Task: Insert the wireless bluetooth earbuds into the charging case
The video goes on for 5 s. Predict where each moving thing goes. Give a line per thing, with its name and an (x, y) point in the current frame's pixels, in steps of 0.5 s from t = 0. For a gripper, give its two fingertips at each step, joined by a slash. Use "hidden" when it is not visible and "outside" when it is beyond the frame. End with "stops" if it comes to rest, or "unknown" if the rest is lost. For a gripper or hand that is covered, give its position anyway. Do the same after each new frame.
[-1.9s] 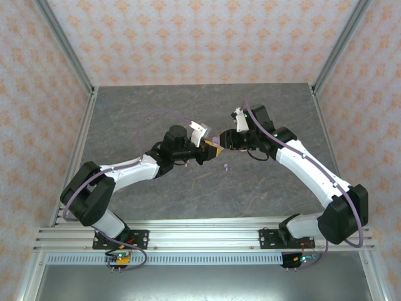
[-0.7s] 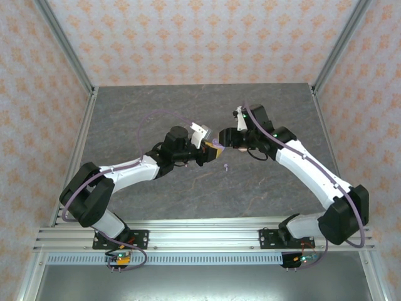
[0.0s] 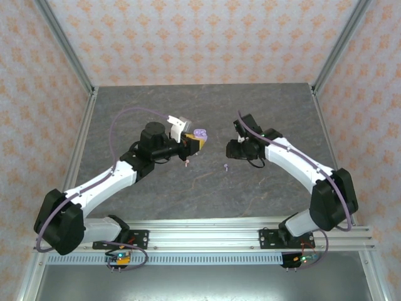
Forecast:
purple charging case: (200, 135) (197, 137) (196, 138) (195, 139) (195, 139) (195, 139) (195, 139) (196, 142) (200, 145) (204, 148) (208, 151)
purple earbud: (226, 167) (226, 167) (226, 167) (226, 167) (226, 167) (226, 167) (227, 167) (226, 168) (223, 162) (219, 155) (216, 149)
robot's left gripper: (200, 140)/(203, 141) (197, 142)/(199, 143) (196, 143)/(198, 144) (195, 144)/(197, 146) (195, 144)/(197, 146) (195, 144)/(197, 146) (195, 144)/(197, 146) (196, 146)/(198, 148) (196, 152)/(199, 152) (200, 154)/(202, 154) (207, 155)/(209, 157)
robot's right gripper: (230, 153)/(240, 153) (226, 165)/(234, 165) (224, 166)/(232, 166) (221, 164)/(228, 163) (223, 164)/(230, 163) (223, 165)/(229, 164) (224, 165)/(229, 164) (224, 165)/(228, 165) (222, 162)/(226, 162) (221, 146)/(224, 147) (215, 141)/(218, 141)

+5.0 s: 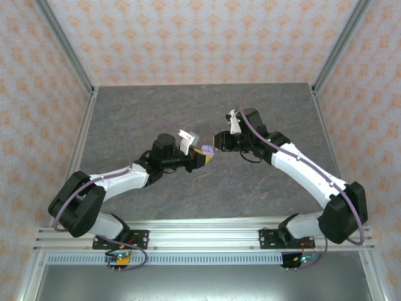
purple earbud: (216, 149) (215, 149) (214, 149) hidden hidden hidden hidden hidden (211, 157) hidden hidden
robot's right gripper: (215, 141)/(219, 141) (212, 142)/(215, 141) (211, 141)/(215, 141) (212, 141)/(216, 140) (211, 142)/(215, 141) (211, 144)/(215, 143) (209, 144)/(217, 143) (214, 137)/(222, 137) (212, 139)/(217, 140) (207, 146)/(212, 146) (206, 148)/(211, 148)

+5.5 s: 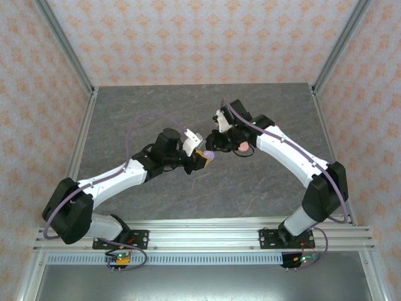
purple charging case: (209, 156) (209, 145) (212, 126) (215, 115) (214, 116) hidden hidden (209, 120) stops
robot's left gripper: (206, 157)/(208, 159) (205, 146)/(208, 148) (209, 129)/(212, 130) (216, 119)/(218, 119) (216, 118)/(219, 117) (212, 121)/(214, 120) (204, 122)/(214, 120) (190, 123)/(201, 123) (177, 129)/(189, 130) (169, 143)/(182, 144) (165, 143)/(178, 144)
robot's right gripper: (206, 148)/(211, 149) (226, 140)/(231, 141) (247, 144)/(253, 145) (248, 146)/(254, 147) (248, 147)/(254, 149) (248, 148)/(254, 149) (248, 148)/(255, 150) (244, 151)/(256, 152) (238, 147)/(252, 147) (236, 146)/(250, 145) (237, 145)/(249, 144)

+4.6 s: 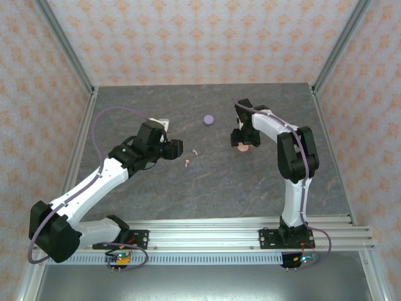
pink charging case: (243, 147) (243, 147) (242, 149) (230, 156) (222, 161) stops
robot's left gripper: (167, 144)/(180, 145) (165, 143)/(178, 144) (165, 143)/(178, 144) (166, 144)/(179, 145) (167, 145)/(180, 146) (170, 149)/(183, 150) (184, 154)/(195, 153) (198, 159)/(208, 157) (205, 161)/(214, 158) (210, 162)/(218, 160) (215, 161)/(221, 159)
robot's right gripper: (236, 145)/(250, 144) (237, 146)/(249, 145) (237, 148)/(246, 148) (227, 155)/(237, 157) (217, 158)/(227, 159) (212, 156)/(227, 158) (224, 149)/(237, 152) (228, 155)/(235, 158) (225, 157)/(230, 158) stops

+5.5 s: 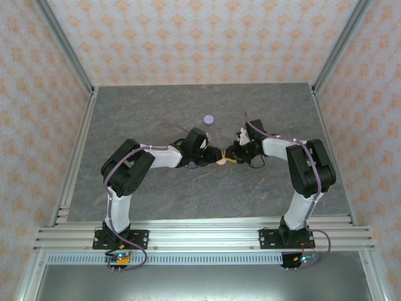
robot's right gripper: (225, 157)/(227, 159) (225, 157)/(228, 159) (226, 157)/(228, 158) (226, 157)/(228, 158) (225, 156)/(227, 158) (225, 157)/(227, 158) (226, 155)/(230, 158) (231, 159)/(234, 161) stops

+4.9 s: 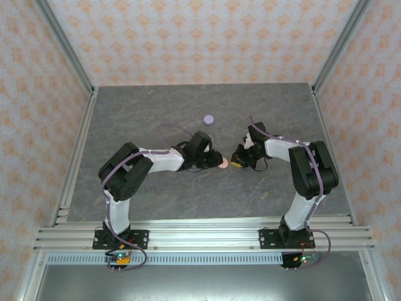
pink charging case: (222, 163) (224, 163) (225, 164) (224, 164) (224, 164) (223, 163) (223, 163) (222, 162) (219, 160) (216, 158) (214, 156)
robot's left gripper: (217, 162)/(222, 161) (218, 163)/(225, 161) (220, 163)/(226, 160) (220, 163)/(226, 160) (213, 163)/(222, 161) (212, 162)/(222, 160) (213, 162)/(223, 161) (215, 165)/(224, 163) (218, 163)/(226, 160) (222, 161)/(225, 160) (207, 144)/(210, 143)
robot's right gripper: (232, 162)/(234, 163) (231, 163)/(233, 164) (231, 163)/(232, 164) (230, 162)/(233, 164) (232, 160)/(236, 162) (229, 158)/(233, 161) (226, 161)/(230, 163) (227, 161)/(229, 162) (227, 159)/(229, 161) (227, 159)/(230, 161) (231, 142)/(236, 145)

